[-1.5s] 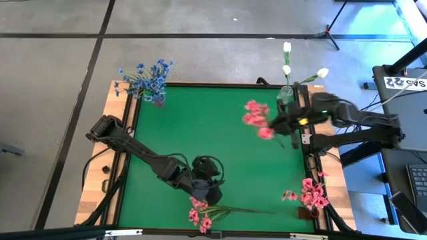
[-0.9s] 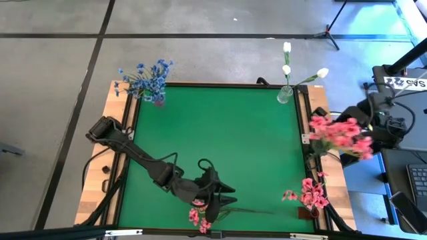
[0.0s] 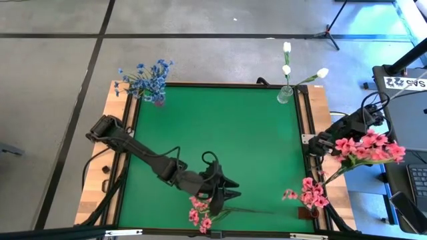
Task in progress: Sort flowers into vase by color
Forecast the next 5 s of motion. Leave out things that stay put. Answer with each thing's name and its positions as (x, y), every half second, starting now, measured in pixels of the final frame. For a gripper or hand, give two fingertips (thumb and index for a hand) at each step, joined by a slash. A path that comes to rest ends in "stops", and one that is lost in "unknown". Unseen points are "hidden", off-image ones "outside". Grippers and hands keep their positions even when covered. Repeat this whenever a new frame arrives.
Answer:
pink flower bunch: (365, 153) (370, 170) (374, 187) (374, 197) (370, 203) (361, 209) (348, 213) (344, 206) (338, 202) (334, 200) (330, 199)
pink flower bunch: (309, 195) (309, 195) (309, 195) (309, 196) (309, 198) (308, 200) (307, 202) (304, 202) (302, 207) stops
robot's right gripper: (350, 167)/(349, 167) (352, 181)/(351, 181) (358, 201)/(357, 201) (352, 214)/(352, 213) (350, 217)/(350, 217) (350, 219)/(349, 219) (339, 222)/(336, 222) (328, 210)/(327, 209) (326, 207)/(324, 206) (317, 202)/(315, 201) (321, 202)/(313, 198)

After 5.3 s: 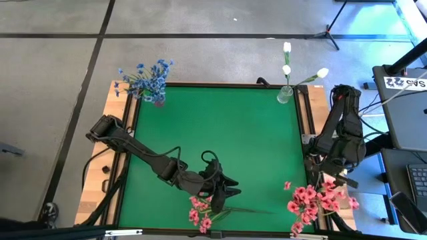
pink flower bunch: (212, 212) (212, 212) (212, 212) (212, 212) (212, 212) (213, 197) (225, 168) (225, 168) (231, 156) (240, 135) (268, 96)
robot's left gripper: (238, 184)/(240, 191) (238, 185)/(240, 192) (241, 180)/(244, 184) (240, 181)/(243, 182) (216, 206)/(223, 206) (212, 194)/(219, 195) (223, 170)/(230, 169) (222, 181)/(228, 178) (228, 162)/(233, 158) (238, 143)/(239, 143) (264, 106)/(264, 106)
robot's right gripper: (324, 198)/(314, 192) (322, 177)/(313, 169) (307, 147)/(302, 138) (304, 130)/(301, 122) (303, 128)/(300, 119) (303, 128)/(300, 119) (305, 135)/(301, 127) (302, 128)/(300, 119) (302, 129)/(300, 120) (307, 123)/(304, 115) (305, 120)/(303, 111)

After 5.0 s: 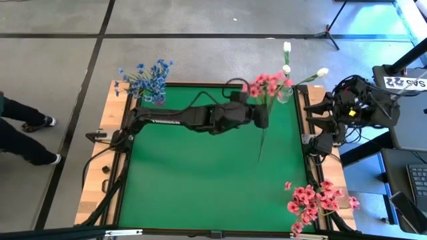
pink flower bunch: (268, 96) (290, 97) (298, 116) (296, 119) (294, 122) (311, 123) (340, 123) (370, 124) (348, 136) (332, 148) (325, 153)
hand on the left: outside (9, 92)/(8, 99) (29, 99)/(27, 107) (33, 97)/(31, 104) (36, 94)/(35, 100) outside outside outside outside outside outside
robot's left gripper: (264, 106)/(264, 106) (284, 109)/(284, 109) (291, 128)/(291, 128) (288, 134)/(288, 134) (287, 136)/(287, 136) (262, 137)/(264, 143) (251, 139)/(254, 145) (253, 144)/(256, 149) (252, 167)/(255, 174) (251, 174)/(252, 180) (252, 166)/(254, 172)
robot's right gripper: (305, 120)/(303, 111) (302, 128)/(301, 114) (284, 145)/(286, 132) (276, 146)/(276, 138) (276, 143)/(276, 142) (289, 131)/(289, 130) (334, 122)/(334, 122) (359, 152)/(358, 152) (335, 164)/(334, 163) (326, 174)/(325, 174) (319, 178)/(319, 178)

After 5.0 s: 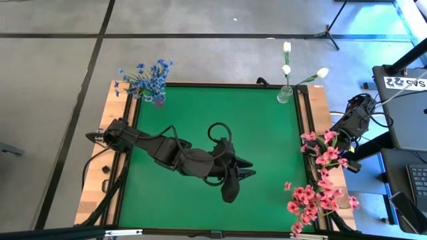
pink flower bunch: (328, 199) (323, 193) (322, 195) (322, 195) (322, 195) (322, 194) (322, 193) (322, 193) (322, 193) (320, 193) (316, 191)
pink flower bunch: (325, 153) (326, 156) (321, 169) (315, 174) (316, 171) (317, 168) (318, 163) (318, 162) (319, 162) (310, 168) (307, 161)
pink flower bunch: (302, 207) (305, 213) (305, 212) (305, 212) (305, 212) (305, 212) (305, 212) (305, 212) (305, 212) (308, 215) (312, 217)
brown rectangular vase: (307, 209) (306, 203) (306, 202) (306, 202) (306, 202) (306, 202) (306, 202) (306, 202) (306, 202) (304, 199) (302, 197)
robot's left gripper: (252, 166)/(254, 172) (253, 161)/(255, 168) (252, 162)/(255, 168) (252, 162)/(254, 168) (250, 160)/(253, 167) (250, 158)/(253, 165) (251, 152)/(254, 158) (251, 149)/(254, 155) (249, 127)/(252, 132) (253, 118)/(256, 123) (253, 125)/(256, 131)
robot's right gripper: (319, 178)/(319, 178) (322, 181)/(321, 180) (318, 188)/(316, 187) (323, 194)/(312, 189) (324, 185)/(312, 179) (327, 180)/(315, 174) (332, 164)/(321, 156) (325, 145)/(318, 135) (302, 138)/(302, 137) (287, 144)/(287, 143) (286, 131)/(286, 131)

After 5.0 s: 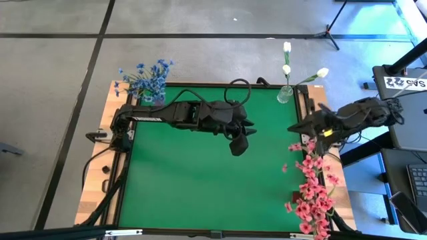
robot's left gripper: (253, 125)/(256, 131) (256, 124)/(257, 130) (262, 129)/(262, 135) (225, 122)/(225, 128) (198, 105)/(199, 110) (192, 116)/(193, 121) (181, 126)/(181, 132) (176, 136)/(175, 142) (170, 140)/(168, 146) (173, 143)/(172, 149) (174, 147)/(172, 153)
robot's right gripper: (286, 131)/(286, 131) (286, 129)/(286, 128) (266, 108)/(266, 108) (268, 102)/(268, 101) (262, 94)/(262, 94) (256, 100)/(256, 99) (256, 103)/(256, 102) (258, 95)/(258, 94) (254, 104)/(254, 103) (253, 109)/(253, 109) (254, 108)/(254, 107)

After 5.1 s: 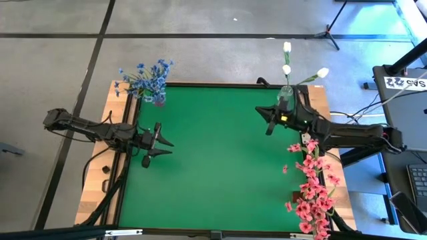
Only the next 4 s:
hand on the left: outside outside outside outside outside (44, 42)/(51, 47) (83, 12)/(88, 17) (126, 16)/(129, 23) (147, 15)/(149, 22)
robot's left gripper: (174, 147)/(172, 153) (174, 148)/(173, 154) (174, 150)/(172, 156) (169, 146)/(168, 152) (167, 145)/(165, 151) (168, 144)/(166, 150) (169, 139)/(167, 145) stops
robot's right gripper: (255, 108)/(255, 107) (257, 127)/(257, 126) (267, 123)/(267, 123) (270, 125)/(270, 125) (268, 126)/(269, 125) stops

